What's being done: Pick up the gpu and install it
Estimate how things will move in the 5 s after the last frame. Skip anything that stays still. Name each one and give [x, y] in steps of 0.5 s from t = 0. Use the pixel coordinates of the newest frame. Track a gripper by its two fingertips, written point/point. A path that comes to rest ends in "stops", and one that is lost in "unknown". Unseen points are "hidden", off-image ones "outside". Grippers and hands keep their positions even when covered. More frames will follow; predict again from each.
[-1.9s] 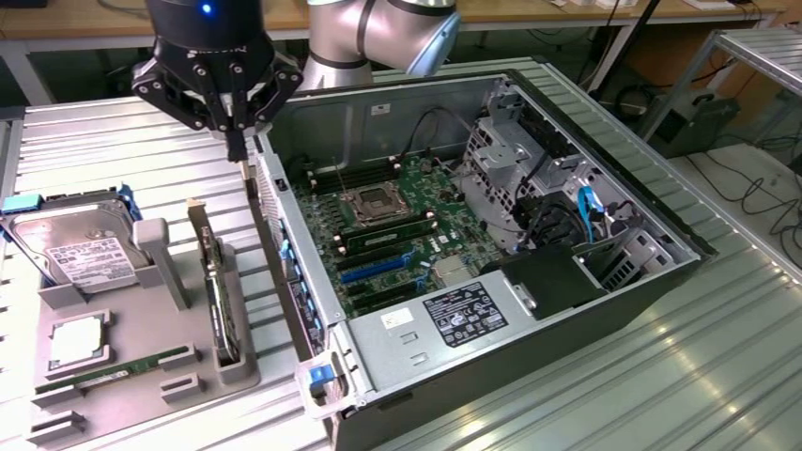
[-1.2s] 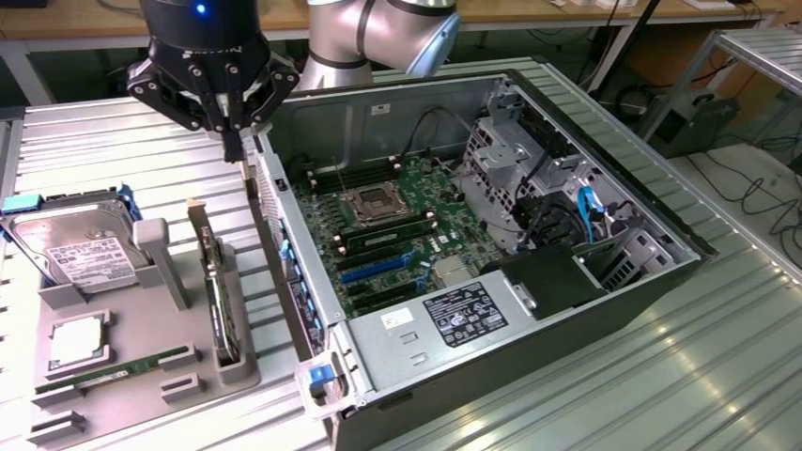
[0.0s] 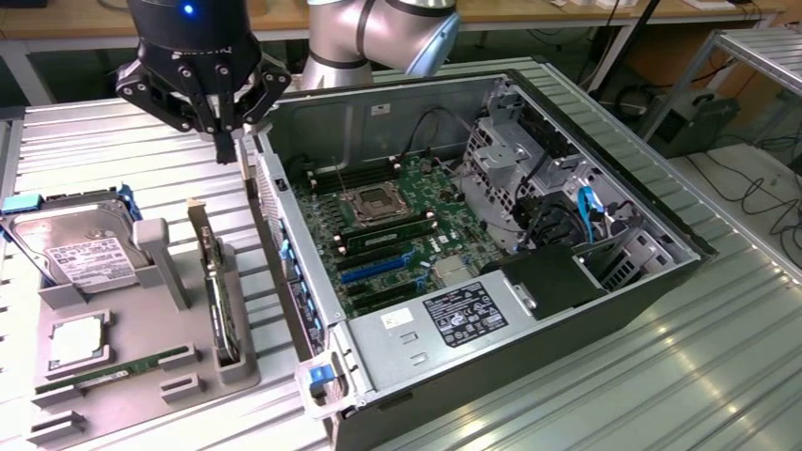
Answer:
gripper: [229, 154]/[228, 154] [225, 154]/[225, 154] [224, 154]/[224, 155] [225, 155]/[224, 155] [225, 157]/[225, 157] [226, 159]/[225, 159] [226, 161]/[226, 161] [227, 162]/[226, 162] [228, 166]/[227, 166] [234, 188]/[233, 188] [239, 204]/[238, 205]

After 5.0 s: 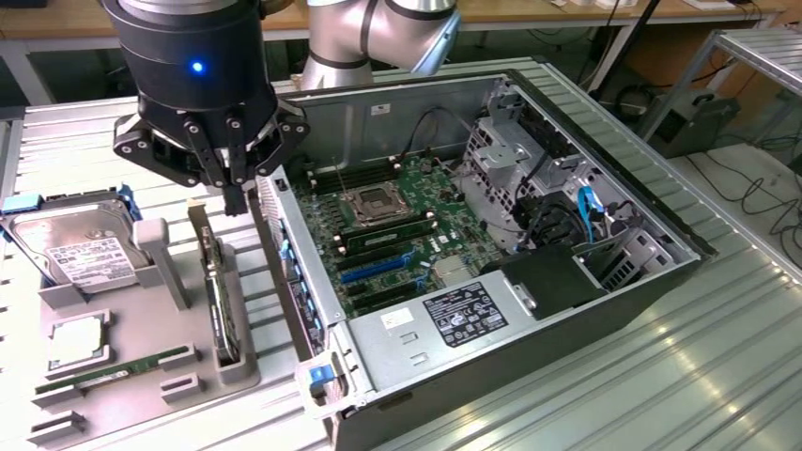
gripper: [239, 204]/[238, 205] [240, 209]/[239, 209] [241, 213]/[241, 214] [243, 220]/[242, 220] [244, 223]/[243, 223] [244, 223]/[243, 223] [244, 223]/[243, 223] [250, 222]/[238, 225] [260, 220]/[227, 226] stops

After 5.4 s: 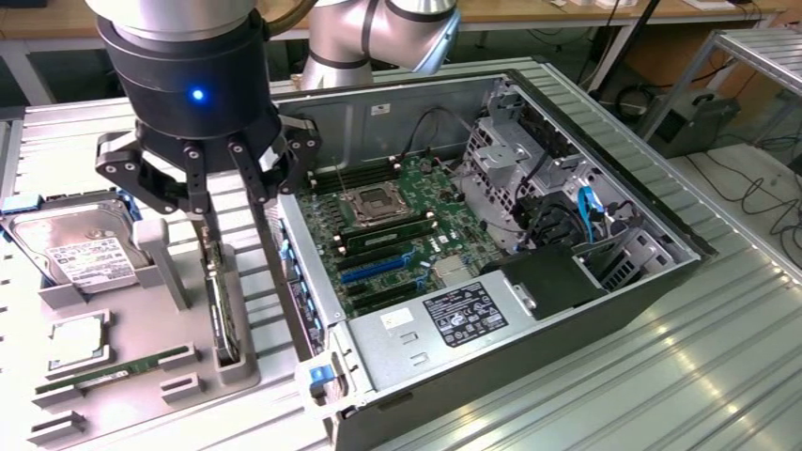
gripper: [260, 221]/[218, 229] [258, 223]/[216, 230] [257, 224]/[215, 232] [256, 226]/[214, 233] [255, 227]/[213, 235] [254, 229]/[213, 236] [254, 230]/[212, 238] stops

